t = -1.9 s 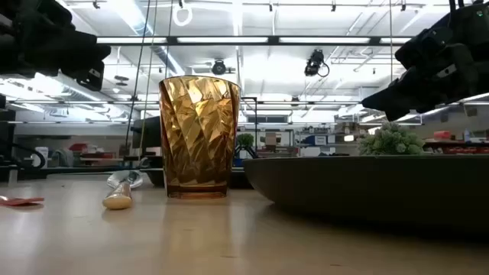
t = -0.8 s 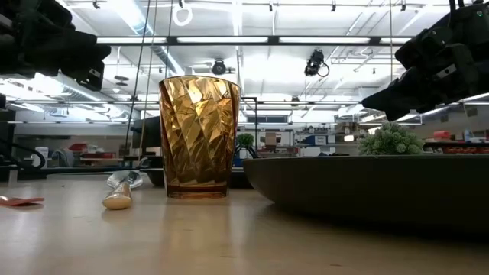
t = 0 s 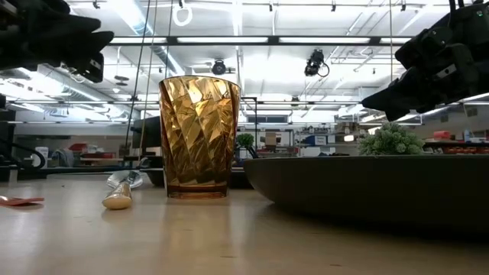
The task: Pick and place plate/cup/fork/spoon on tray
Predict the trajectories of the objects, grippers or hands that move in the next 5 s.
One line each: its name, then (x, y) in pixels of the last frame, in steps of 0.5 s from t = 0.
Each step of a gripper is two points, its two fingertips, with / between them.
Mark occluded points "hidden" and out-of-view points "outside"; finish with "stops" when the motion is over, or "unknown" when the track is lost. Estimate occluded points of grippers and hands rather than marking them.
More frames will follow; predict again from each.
amber textured cup: (199, 137) (199, 137) (199, 137) (199, 137) (199, 137) (199, 137) (219, 118) (239, 99) (284, 131) (294, 142) (296, 149)
robot's left gripper: (114, 37)/(102, 26) (124, 76)/(114, 64) (142, 81)/(133, 70) (176, 83)/(172, 67) (203, 92)/(204, 77) (205, 115)/(207, 105) (199, 123)/(199, 122) (237, 95)/(237, 94) (278, 123)/(279, 122) (290, 133)/(291, 133) (291, 135)/(295, 135)

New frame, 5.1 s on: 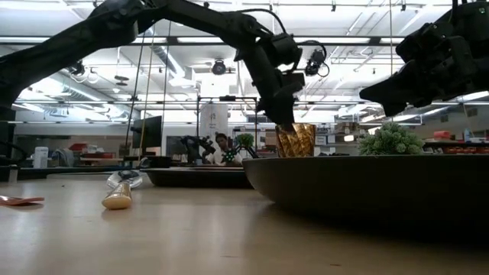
amber textured cup: (296, 150) (296, 150) (309, 150) (316, 151) (320, 151) (323, 151) (331, 151) stops
robot's left gripper: (290, 130)/(295, 129) (262, 128)/(264, 126) (283, 150)/(286, 150) (295, 150)/(296, 149) (314, 147)/(315, 147) (307, 151)/(309, 152) (313, 141)/(315, 141) (301, 121)/(301, 121) (307, 110)/(307, 110) (279, 122)/(281, 119) (261, 143)/(280, 130)
robot's right gripper: (360, 94)/(359, 95) (360, 93)/(359, 94) (360, 93)/(359, 94) (360, 93)/(359, 94) (360, 93)/(359, 94) (360, 92)/(359, 93) (360, 92)/(359, 93) (360, 92)/(359, 93) (360, 92)/(359, 93) (358, 79)/(357, 80) (357, 65)/(356, 67)

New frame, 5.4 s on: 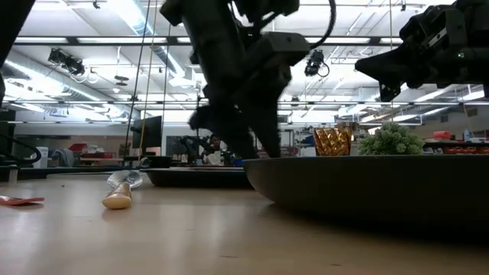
dark round plate: (390, 192) (384, 192) (338, 153) (312, 146) (314, 155) (317, 164) (318, 169) stops
robot's left gripper: (257, 166)/(277, 158) (259, 178)/(266, 174) (265, 139)/(265, 138) (256, 140)/(257, 140) (257, 159)/(257, 158) (262, 160)/(265, 159) (243, 143)/(251, 140) (204, 135)/(214, 133) (128, 148)/(139, 151) (29, 140)/(35, 140) (59, 180)/(61, 180)
robot's right gripper: (357, 64)/(356, 66) (357, 62)/(356, 64) (358, 56)/(357, 58) (361, 35)/(360, 37) (362, 32)/(361, 34) (363, 30)/(361, 32) (365, 28)/(364, 30) (371, 22)/(369, 24) (376, 20)/(374, 22) (381, 23)/(379, 25) (386, 17)/(384, 19)

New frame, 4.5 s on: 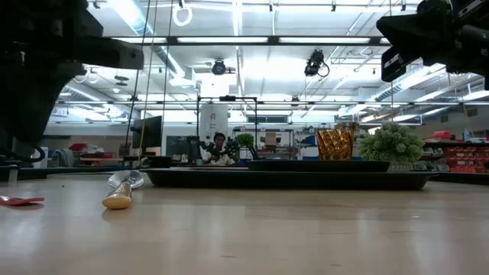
red fork: (17, 201) (17, 201) (17, 201) hidden hidden hidden hidden hidden hidden (10, 176) (51, 162)
robot's left gripper: (29, 140)/(35, 140) (59, 180)/(61, 180) (19, 182)/(21, 182) (12, 204)/(14, 205) outside outside outside outside outside outside (108, 153)/(111, 152)
robot's right gripper: (381, 23)/(379, 25) (386, 17)/(384, 19) (389, 12)/(387, 14) (390, 10)/(388, 13) (393, 8)/(390, 10) (394, 6)/(391, 8) (394, 4)/(391, 6) (395, 1)/(392, 3) stops

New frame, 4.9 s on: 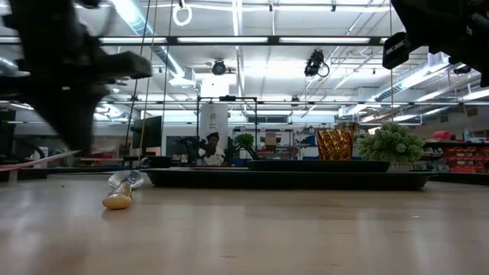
red fork: (37, 161) (108, 164) (179, 167) (223, 170) hidden hidden hidden hidden hidden hidden hidden
spoon with wooden handle: (122, 190) (122, 190) (122, 190) (122, 190) (122, 190) (122, 190) (122, 190) (122, 190) (122, 190) (106, 193) (84, 190)
robot's left gripper: (79, 155)/(81, 155) (188, 148)/(190, 148) (215, 149)/(217, 148) (229, 169)/(231, 168) (237, 174)/(238, 173) (235, 175)/(241, 173) (213, 155)/(225, 152) (200, 147)/(214, 142) (123, 160)/(142, 158) (98, 194)/(118, 195) (96, 196)/(105, 197)

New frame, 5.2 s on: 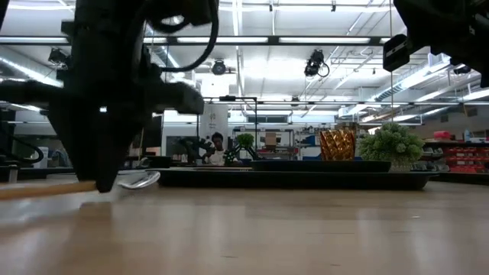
spoon with wooden handle: (76, 188) (183, 127) (201, 144) (203, 164) (203, 173) stops
robot's left gripper: (90, 190)/(100, 191) (186, 131)/(193, 130) (210, 145)/(215, 145) (204, 175)/(209, 174) (200, 175)/(213, 173) (221, 144)/(227, 144) (263, 111)/(266, 113) (254, 82)/(254, 82) (212, 40)/(210, 38) (166, 16)/(164, 12) (131, 20)/(127, 15)
robot's right gripper: outside/(396, 2) outside/(396, 2) outside/(396, 2) outside/(394, 2) outside/(394, 2) (378, 20)/(376, 22) (356, 63)/(355, 64) (358, 83)/(357, 84) (358, 75)/(357, 77) (357, 71)/(357, 72) (357, 70)/(357, 71)

